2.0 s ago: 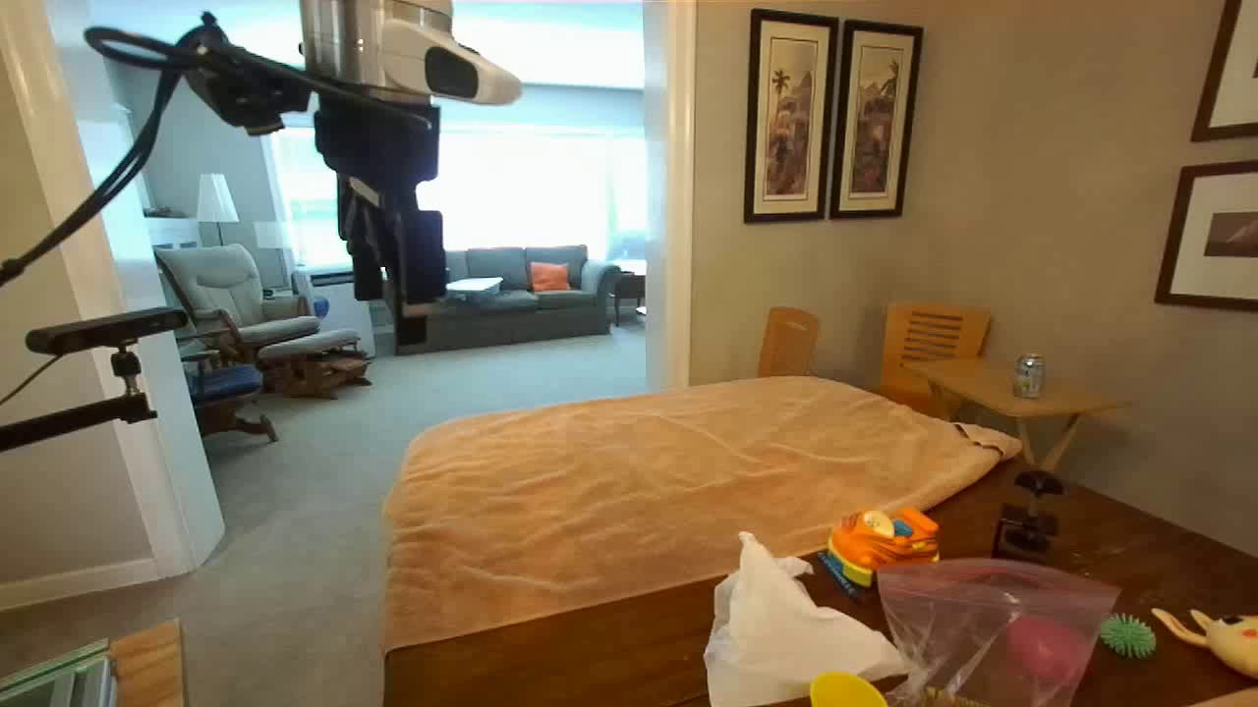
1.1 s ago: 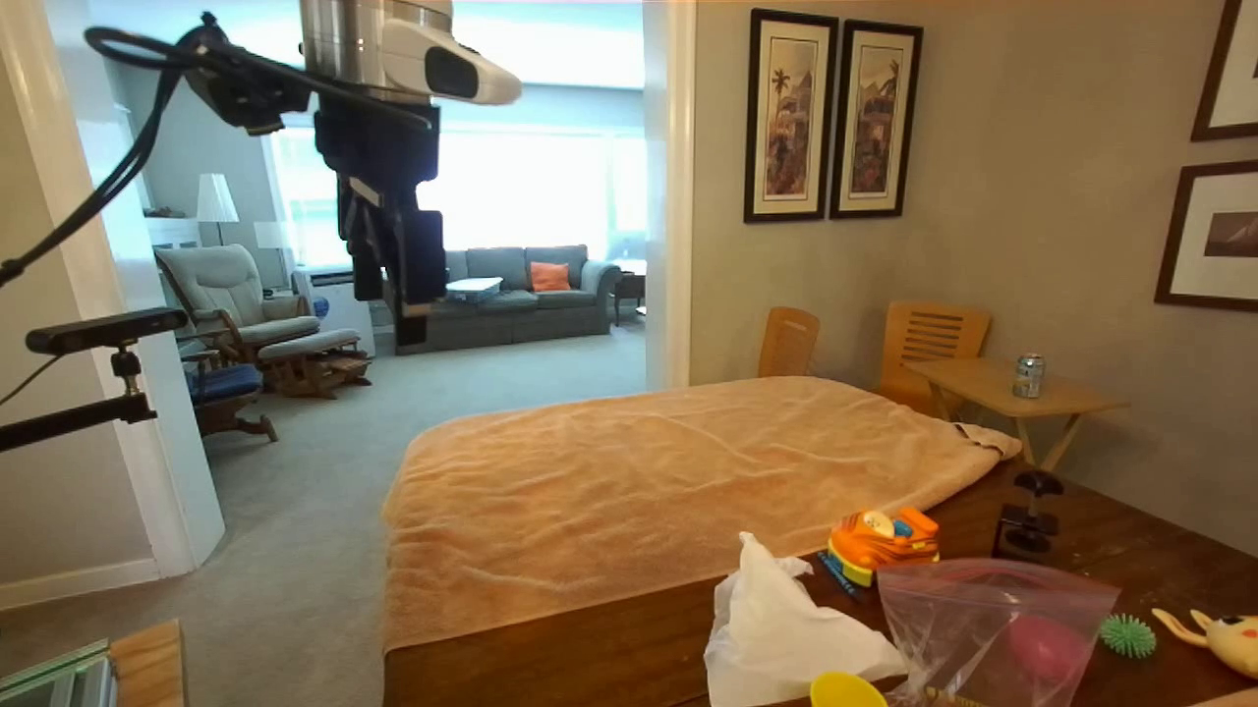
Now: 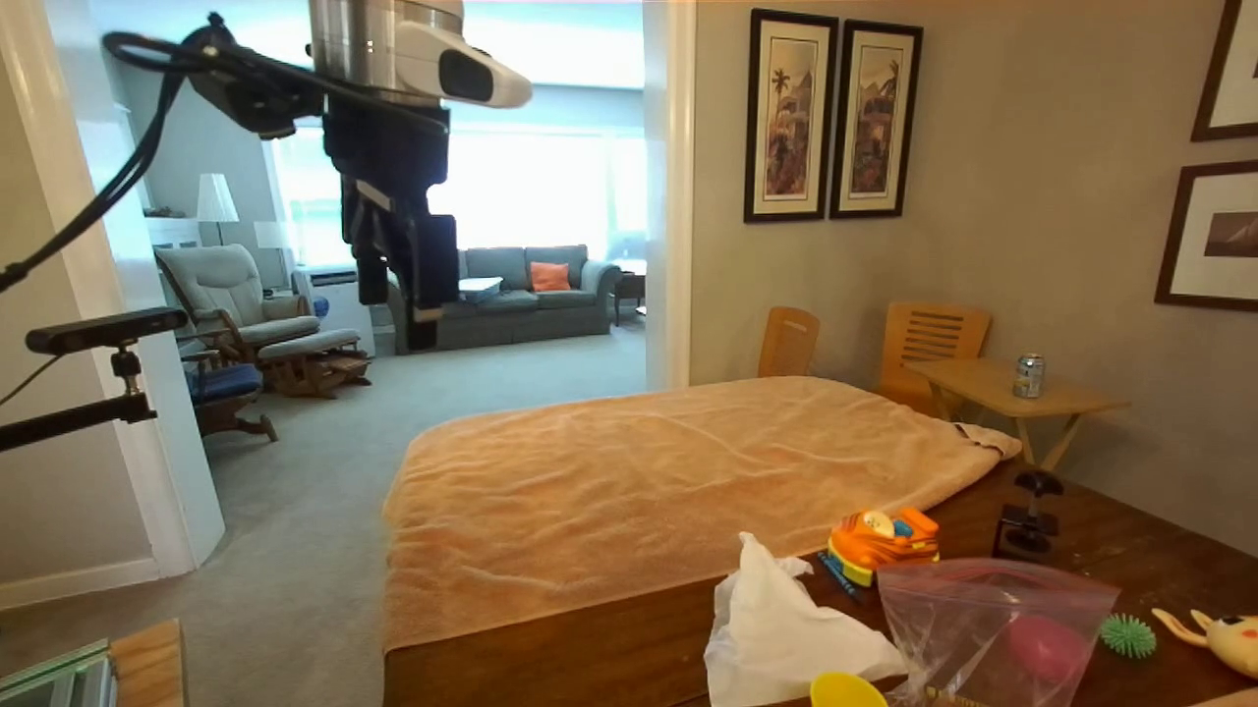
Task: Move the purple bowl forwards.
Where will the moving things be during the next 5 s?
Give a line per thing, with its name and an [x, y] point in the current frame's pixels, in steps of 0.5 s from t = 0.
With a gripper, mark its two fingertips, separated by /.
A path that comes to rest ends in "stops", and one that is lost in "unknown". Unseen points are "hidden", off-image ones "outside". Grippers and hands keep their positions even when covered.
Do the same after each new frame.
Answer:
gripper: [418, 346]/[377, 304] [481, 361]/[417, 315] [589, 351]/[506, 310] [694, 350]/[597, 306] [699, 351]/[601, 307] [798, 375]/[706, 327] [876, 389]/[792, 342] [958, 409]/[864, 361] [962, 408]/[868, 360] [1010, 408]/[904, 361] [1155, 426]/[1015, 381]

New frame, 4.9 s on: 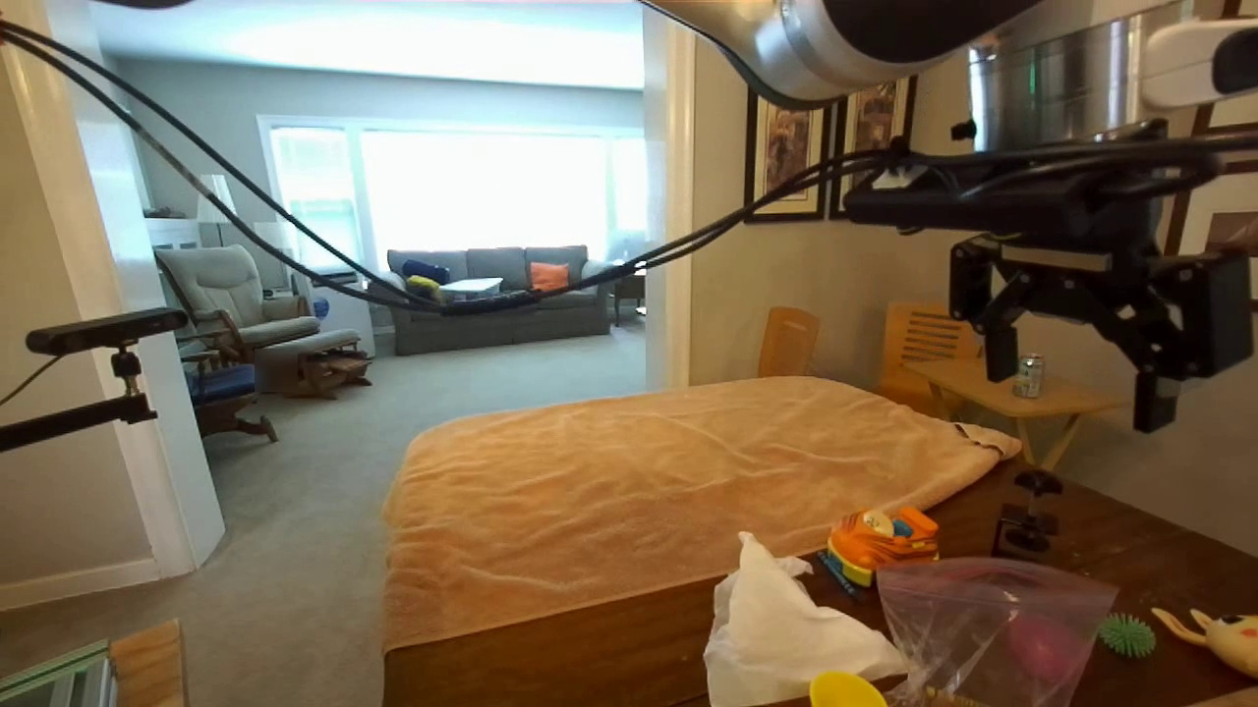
gripper: [1141, 424]/[1004, 379] [1238, 448]/[1082, 400] outside/[1108, 406] outside/[1120, 435] outside/[1142, 479] outside/[1144, 500] outside/[1137, 514] outside/[1116, 508] [1249, 561]/[1101, 497] [1222, 487]/[1074, 448] [1135, 444]/[1008, 424]

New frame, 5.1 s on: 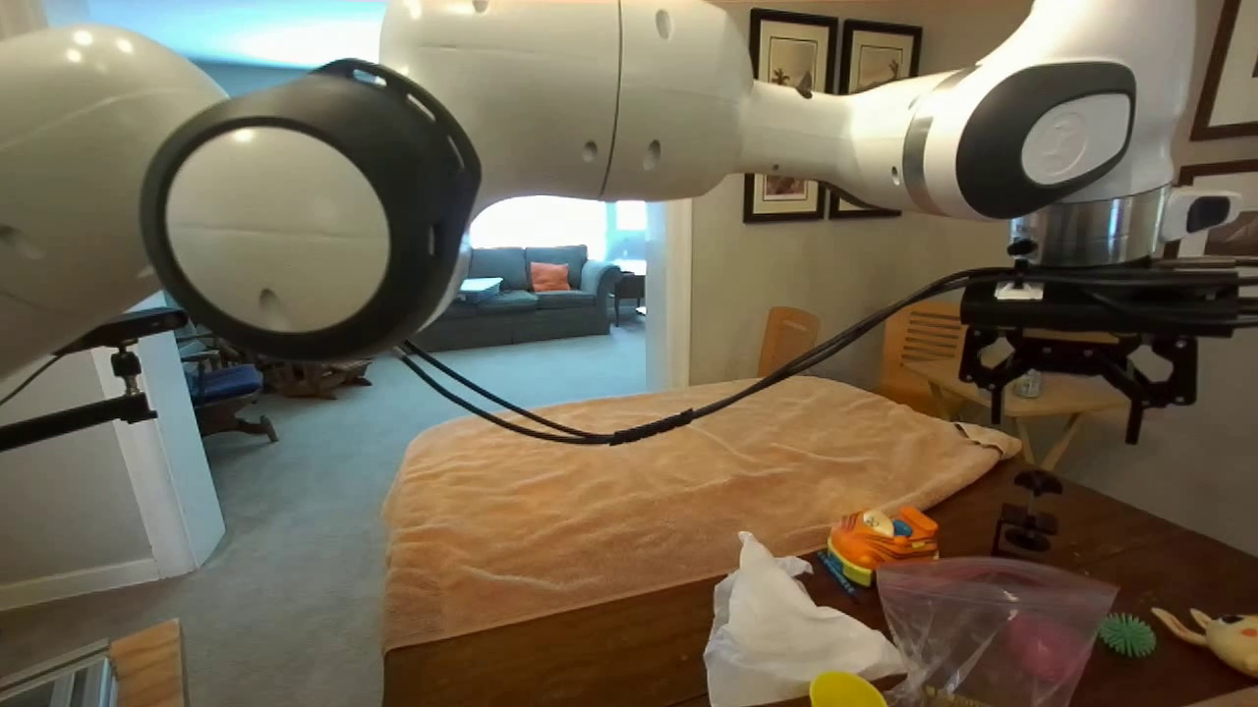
gripper: [1123, 440]/[1000, 421] [1084, 425]/[971, 416] [1100, 448]/[981, 436] [1074, 494]/[960, 472] [1079, 575]/[965, 533] [1079, 593]/[967, 546] [1081, 595]/[969, 546] [1083, 559]/[973, 514] [1064, 486]/[958, 456] [1064, 476]/[956, 449] [1073, 566]/[963, 528]

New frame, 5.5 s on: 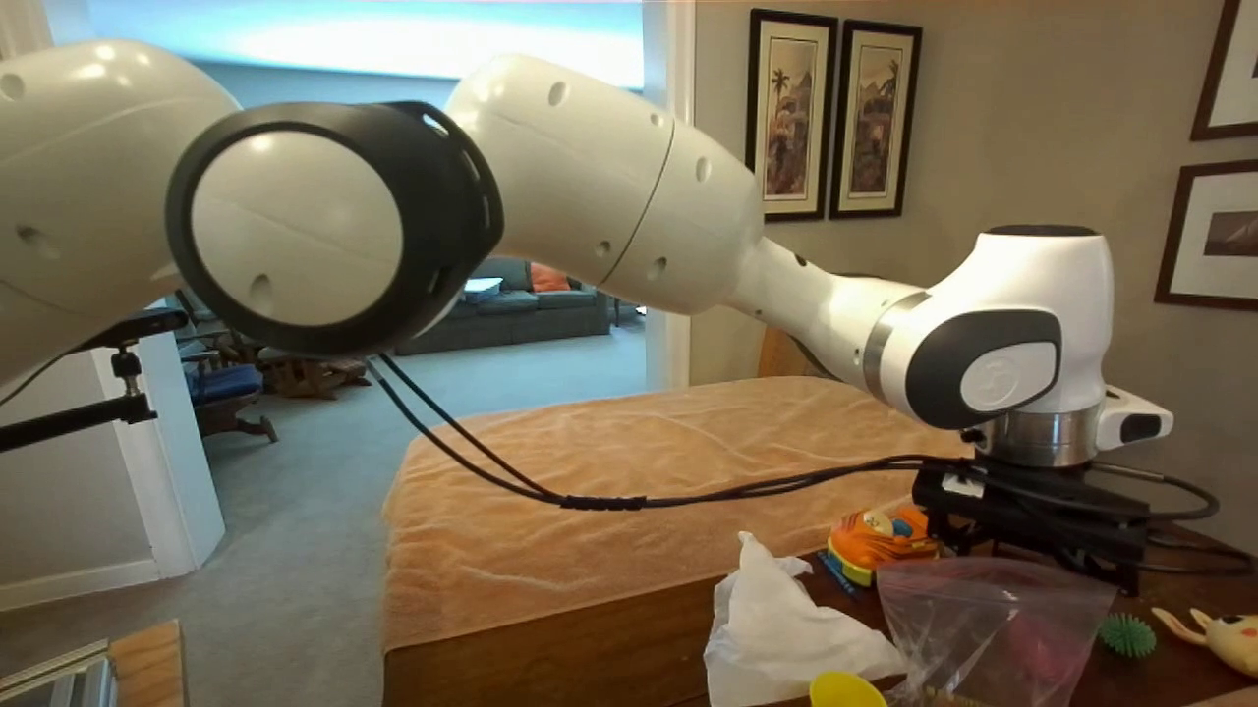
purple bowl: [1044, 646] [1044, 646] [1044, 646] [1044, 646] [1048, 648] [1053, 651] [1057, 652] [1071, 598] [1031, 476] [949, 477] [907, 498]
gripper: [1078, 616]/[966, 578] [1087, 649]/[971, 604] [1101, 654]/[981, 611] [1077, 646]/[965, 609] [1065, 648]/[958, 613] [1035, 649]/[981, 630] [1015, 643]/[1007, 641] [1033, 613]/[1025, 611] [1003, 472]/[995, 472] [921, 461]/[914, 460] [865, 507]/[859, 505]

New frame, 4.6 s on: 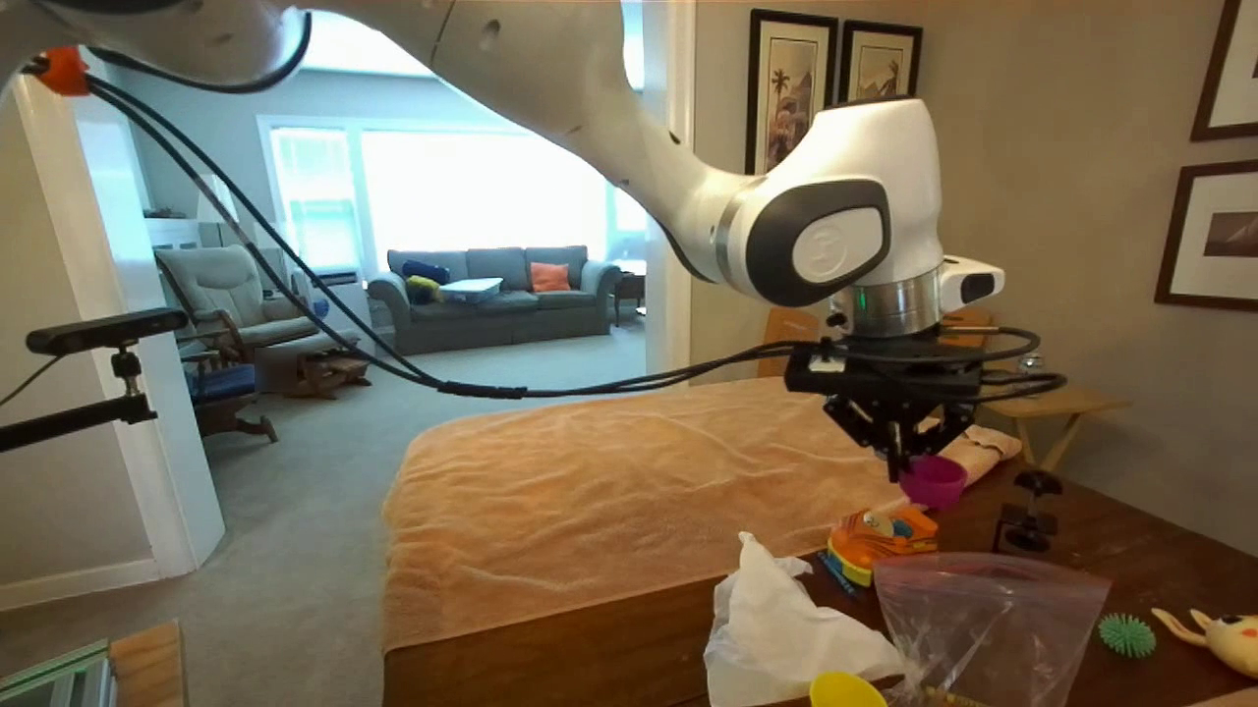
purple bowl: [932, 481] [901, 502] [858, 513] [811, 525] [779, 543] [747, 561] [702, 581] [666, 597] stops
gripper: [905, 478]/[899, 477] [865, 505]/[858, 504] [839, 511]/[833, 510] [792, 524]/[786, 523] [750, 536]/[744, 535] [736, 567]/[730, 566] [679, 581]/[674, 579] [652, 588]/[646, 585] [659, 593]/[639, 581] [660, 593]/[639, 581] [668, 589]/[632, 568]

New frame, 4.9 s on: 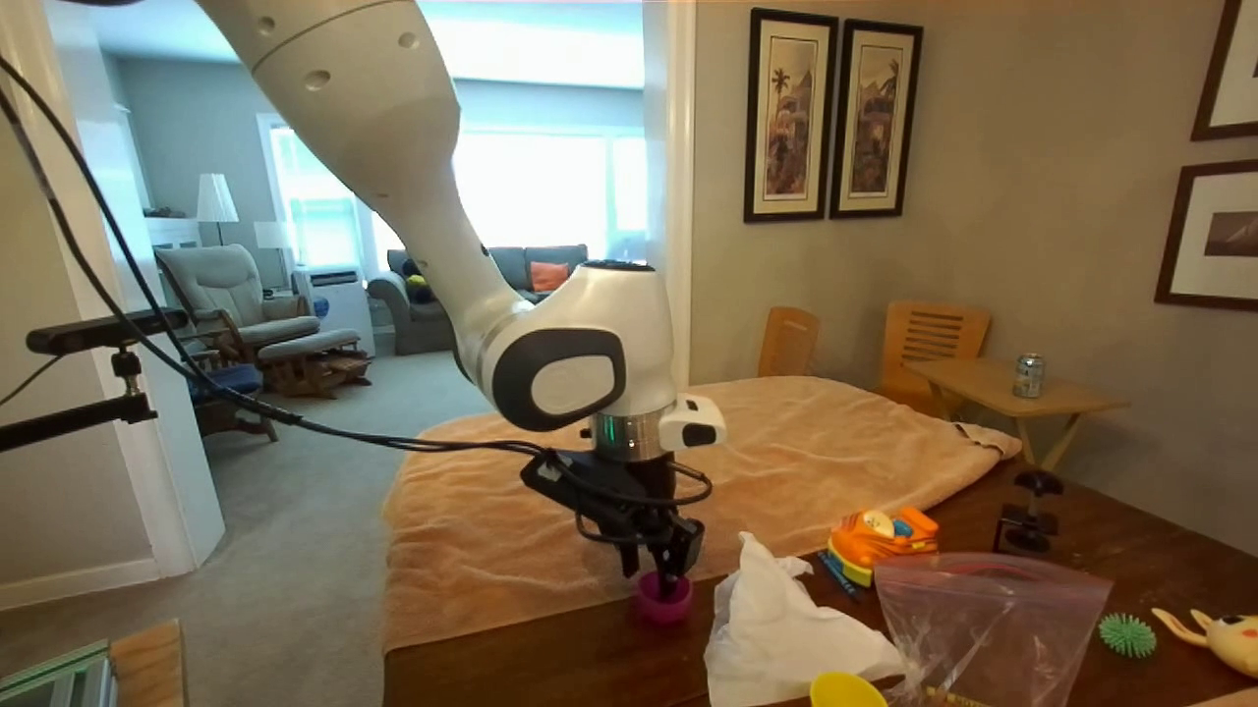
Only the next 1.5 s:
gripper: [666, 592]/[634, 573] [690, 551]/[632, 520] [744, 590]/[690, 535] [767, 604]/[711, 543]

